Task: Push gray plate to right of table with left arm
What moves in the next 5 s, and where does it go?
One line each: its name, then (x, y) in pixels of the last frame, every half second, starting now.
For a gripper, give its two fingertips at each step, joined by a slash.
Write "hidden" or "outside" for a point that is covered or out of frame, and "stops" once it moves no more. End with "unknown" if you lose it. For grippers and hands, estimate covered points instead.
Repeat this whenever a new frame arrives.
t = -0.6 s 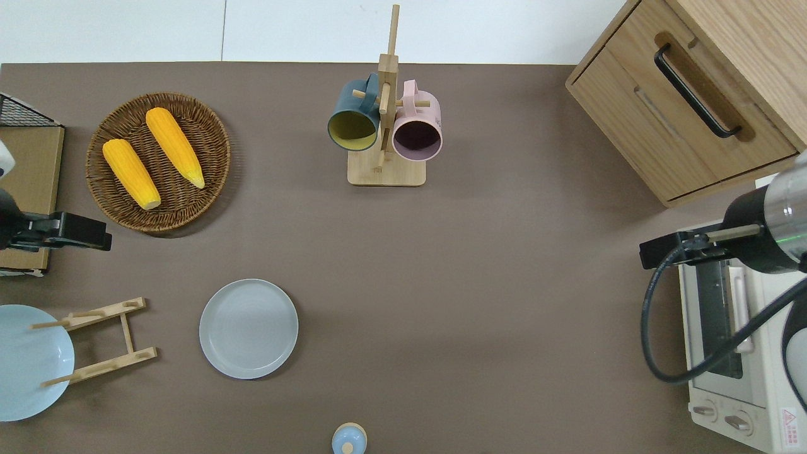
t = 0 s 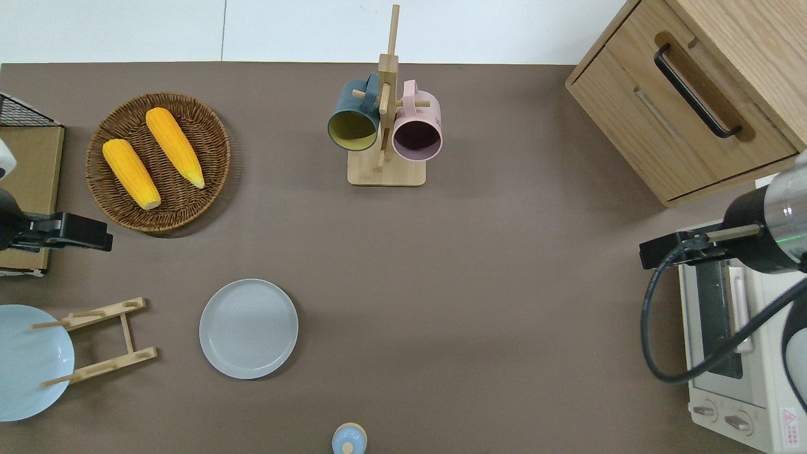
gray plate: (248, 328) (248, 328) (248, 328) (248, 328) (248, 328) (248, 328) (248, 328) (248, 328) (248, 328) (266, 323) (326, 315)
robot's left gripper: (107, 243)/(40, 245) (107, 248)/(40, 250) (120, 265)/(55, 267) (156, 297)/(99, 298) (191, 312)/(142, 314) (214, 330)/(167, 330) (222, 328)/(177, 328) (222, 326)/(186, 327) (206, 325)/(203, 325) (219, 323)/(217, 323) (285, 317)/(284, 317)

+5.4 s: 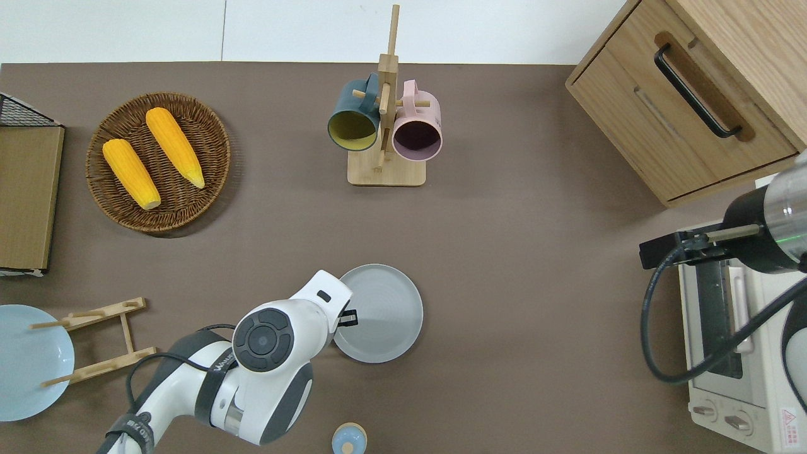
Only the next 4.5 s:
gray plate: (375, 313) (430, 308) (476, 308) (499, 309) stops
robot's left gripper: (333, 319)/(332, 319) (392, 316)/(390, 316) (433, 319)/(432, 319) (459, 320)/(458, 321) (463, 321)/(456, 322) (477, 315)/(439, 325) (449, 296)/(405, 308) (384, 289)/(334, 298) (269, 286)/(212, 292) (171, 292)/(107, 292)

